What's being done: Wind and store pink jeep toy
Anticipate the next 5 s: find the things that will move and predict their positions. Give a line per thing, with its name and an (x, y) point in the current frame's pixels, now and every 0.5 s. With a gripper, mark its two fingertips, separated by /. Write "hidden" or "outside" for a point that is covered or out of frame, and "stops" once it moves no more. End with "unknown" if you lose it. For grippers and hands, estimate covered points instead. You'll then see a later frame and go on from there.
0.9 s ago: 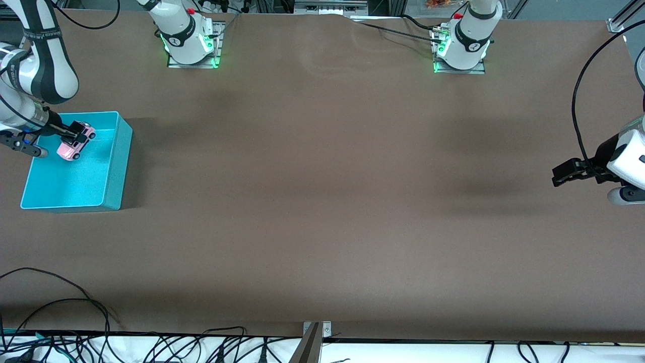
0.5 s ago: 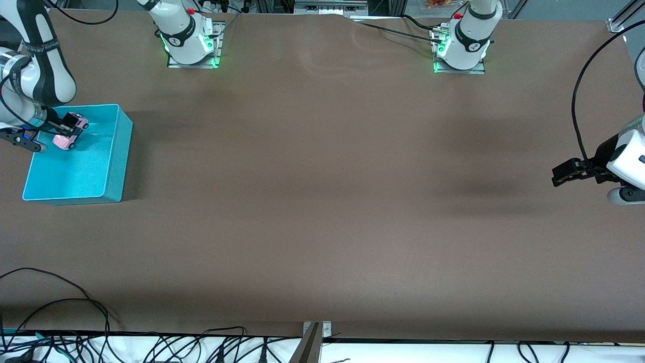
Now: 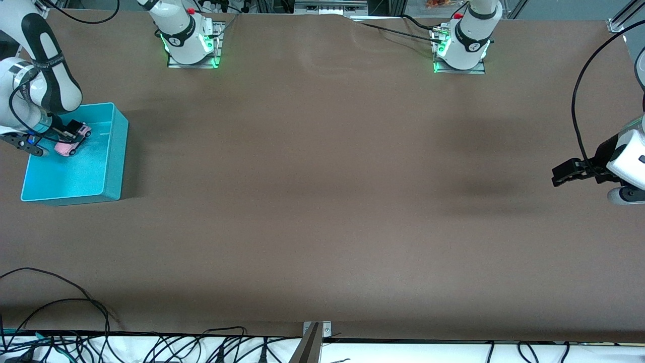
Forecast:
pink toy jeep: (73, 138) (73, 139) (73, 139) (76, 139) (79, 139) hidden (81, 150) stops
turquoise plastic bin: (76, 154) (76, 154) (76, 154) (78, 155) (81, 156) (81, 159) (81, 165) (86, 170) stops
robot's right gripper: (67, 131)/(80, 138) (68, 131)/(85, 140) (60, 135)/(83, 148) (89, 150)/(109, 166) (89, 150)/(108, 167) (99, 169)/(111, 190) (96, 178)/(108, 201) (89, 183)/(102, 206) (75, 172)/(90, 197) (68, 155)/(92, 174) (63, 128)/(93, 142)

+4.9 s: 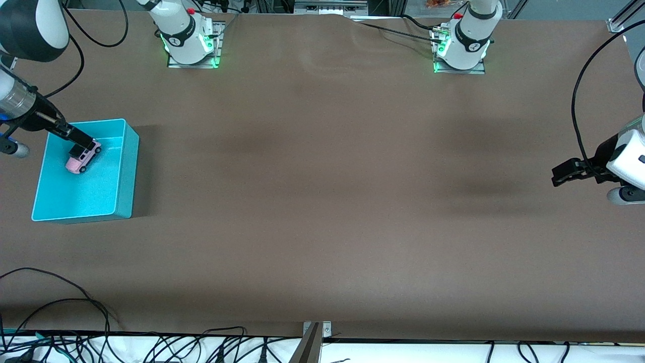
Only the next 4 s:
robot's right gripper: (62, 130)/(92, 144) (66, 119)/(97, 131) (56, 100)/(91, 109) (34, 85)/(72, 89) (13, 78)/(54, 79) (14, 86)/(55, 87) (16, 89)/(57, 90) (21, 91)/(62, 91) (17, 97)/(58, 97)

